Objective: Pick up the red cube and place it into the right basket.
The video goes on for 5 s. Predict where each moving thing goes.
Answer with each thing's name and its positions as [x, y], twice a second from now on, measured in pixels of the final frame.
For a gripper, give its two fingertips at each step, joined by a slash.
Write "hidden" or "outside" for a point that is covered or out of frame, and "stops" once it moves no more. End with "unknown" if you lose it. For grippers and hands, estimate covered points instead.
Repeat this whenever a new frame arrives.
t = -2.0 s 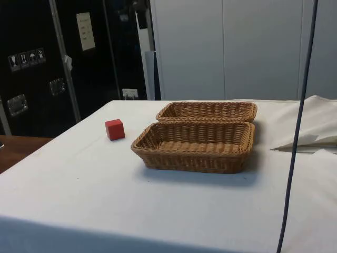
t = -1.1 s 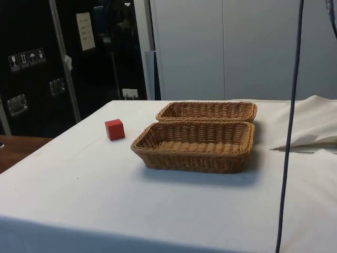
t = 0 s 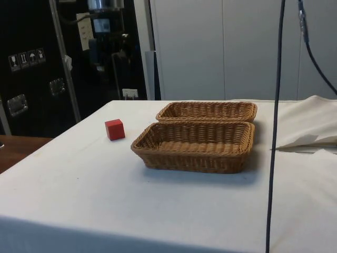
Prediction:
red cube: [115, 130] [115, 130] [115, 130] [115, 130] [115, 130] [115, 130] [115, 130] [115, 130] [117, 129] [116, 123] [113, 109]
black robot gripper: [105, 83]/[127, 75] [103, 97]/[126, 90] [105, 108]/[128, 101] [106, 120]/[131, 112] [97, 122]/[122, 115] [96, 122]/[120, 114] [101, 124]/[125, 117] [102, 128]/[128, 120] [106, 129]/[126, 122] [106, 124]/[122, 117] [103, 110]/[119, 103]

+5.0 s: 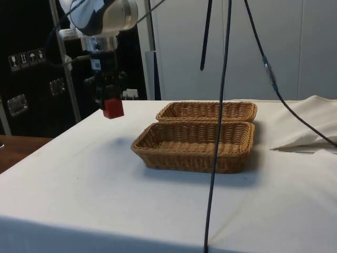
red cube: [113, 109] [111, 99] [115, 90] [120, 83] [127, 79] [134, 78] [143, 78] [153, 81] [168, 88] [186, 96] [197, 104]
black robot gripper: [103, 110]/[119, 103] [102, 100]/[118, 92] [105, 90]/[121, 83] [110, 84]/[126, 77] [117, 79]/[132, 72] [124, 77]/[139, 71] [134, 77]/[147, 72] [145, 82]/[157, 75] [160, 90]/[171, 82] [179, 98]/[188, 90] [190, 106]/[198, 98]

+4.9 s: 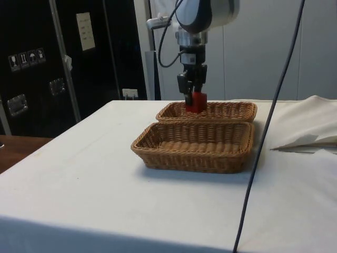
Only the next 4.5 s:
red cube: [196, 103] [200, 108] [199, 112] stops
black robot gripper: [189, 105]/[197, 97] [193, 110]/[202, 102] [190, 110]/[205, 100] [183, 100]/[196, 92] [177, 93]/[190, 86] [165, 94]/[177, 87] [153, 96]/[167, 90] [150, 94]/[163, 87] [148, 92]/[159, 84] [147, 91]/[157, 83]

